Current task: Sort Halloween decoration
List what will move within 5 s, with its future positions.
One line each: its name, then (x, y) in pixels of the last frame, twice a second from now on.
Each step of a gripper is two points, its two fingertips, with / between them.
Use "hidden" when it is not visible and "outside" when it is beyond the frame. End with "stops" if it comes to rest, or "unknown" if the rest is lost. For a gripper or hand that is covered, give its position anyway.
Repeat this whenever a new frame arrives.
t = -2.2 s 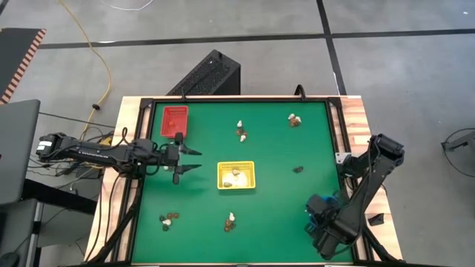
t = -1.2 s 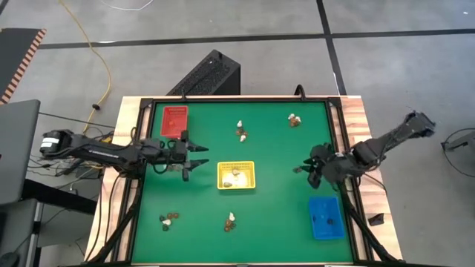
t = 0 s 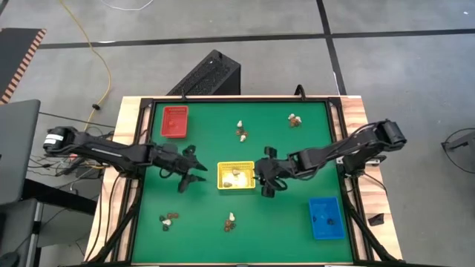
robot's left gripper: (206, 169)/(205, 178) (181, 162)/(184, 170) (179, 157)/(181, 165) (181, 163)/(183, 171) (178, 163)/(181, 170) (177, 164)/(179, 172) (178, 166)/(180, 171) (179, 168)/(180, 172) (181, 146)/(183, 149) (173, 122)/(176, 124) (174, 121)/(181, 127)
robot's right gripper: (253, 178)/(253, 170) (247, 162)/(247, 154) stops

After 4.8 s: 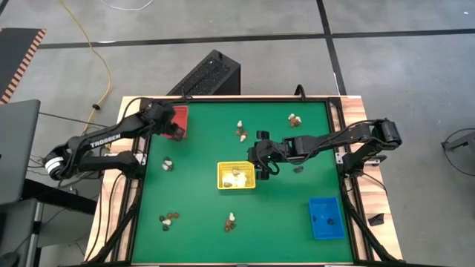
robot's left gripper: (171, 122)/(177, 126) (200, 134)/(203, 142) (208, 151)/(208, 162) (208, 151)/(208, 162) (208, 152)/(208, 162) (207, 153)/(207, 163) (207, 153)/(207, 163) (207, 153)/(207, 163) (202, 152)/(202, 162) (199, 158)/(199, 168) (201, 158)/(201, 169)
robot's right gripper: (247, 160)/(247, 152) (262, 154)/(265, 147) (296, 171)/(301, 166) (291, 169)/(296, 164) (293, 170)/(297, 165) (294, 171)/(298, 166) (294, 171)/(299, 166) (295, 174)/(299, 169) (284, 173)/(286, 169) (257, 187)/(258, 183) (301, 221)/(304, 217)

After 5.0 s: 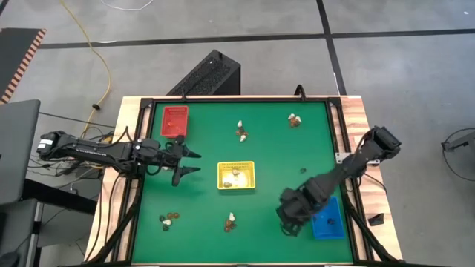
robot's left gripper: (201, 158)/(201, 169) (203, 156)/(202, 167) (203, 171)/(198, 183) (214, 224)/(207, 234) (229, 230)/(223, 238) (231, 230)/(225, 237) (230, 228)/(225, 235) (230, 228)/(224, 234) (230, 227)/(225, 234) (231, 228)/(225, 235) (228, 226)/(225, 230)
robot's right gripper: (301, 221)/(304, 217) (324, 215)/(328, 212) (323, 218)/(331, 210) (277, 202)/(282, 190) (276, 211)/(279, 198) (273, 207)/(277, 195) stops

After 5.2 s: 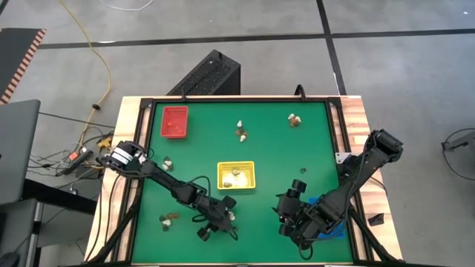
orange pumpkin decoration: hidden hidden (203, 153) hidden hidden (170, 124) stops
robot's left gripper: (228, 227)/(225, 230) (223, 210)/(220, 214) (183, 126)/(186, 129) (174, 122)/(179, 125) (193, 130)/(197, 136) (209, 151)/(210, 160) (208, 146)/(209, 156) (207, 146)/(209, 155) (207, 146)/(209, 155) (206, 146)/(208, 156) (204, 149)/(205, 158)
robot's right gripper: (273, 208)/(276, 196) (272, 208)/(276, 196) (270, 206)/(274, 194) (268, 200)/(273, 189) (267, 194)/(272, 183) (243, 145)/(251, 138) (234, 125)/(242, 121) (235, 127)/(242, 123) (237, 127)/(240, 125) (235, 129)/(238, 126) (233, 173)/(237, 168)

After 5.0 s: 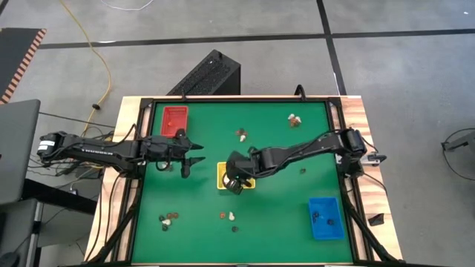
robot's right gripper: (233, 173)/(237, 168) (236, 172)/(241, 167) (254, 165)/(260, 156) (281, 133)/(289, 127) (286, 124)/(295, 120) (287, 127)/(296, 123) (289, 126)/(294, 124) (272, 132)/(275, 131) (239, 130)/(242, 128) (246, 131)/(251, 126) (247, 134)/(253, 129)

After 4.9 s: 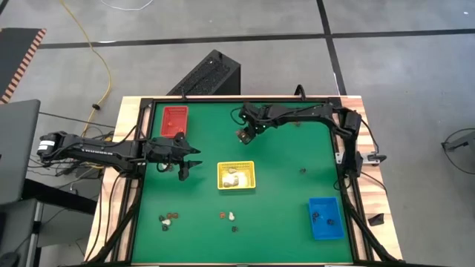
orange pumpkin decoration: hidden hidden hidden hidden (204, 137) (195, 129) (186, 121) (179, 115) stops
orange pumpkin decoration: (238, 133) (238, 133) (238, 133) (197, 130) (191, 127) stops
robot's left gripper: (201, 153)/(202, 161) (201, 152)/(202, 161) (201, 152)/(202, 161) (201, 152)/(202, 161) (200, 148)/(201, 157) (187, 136)/(189, 146) (187, 135)/(189, 145) (193, 143)/(195, 153) (204, 177)/(202, 187) (178, 209)/(178, 217) (179, 213)/(178, 221)
robot's right gripper: (247, 133)/(253, 128) (247, 138)/(252, 133) (247, 137)/(250, 134) (234, 133)/(237, 129) (202, 135)/(204, 132) (178, 121)/(181, 118) (181, 126)/(186, 119) (233, 130)/(236, 121) (276, 158)/(280, 147) (273, 187)/(274, 175) (270, 180)/(272, 168)

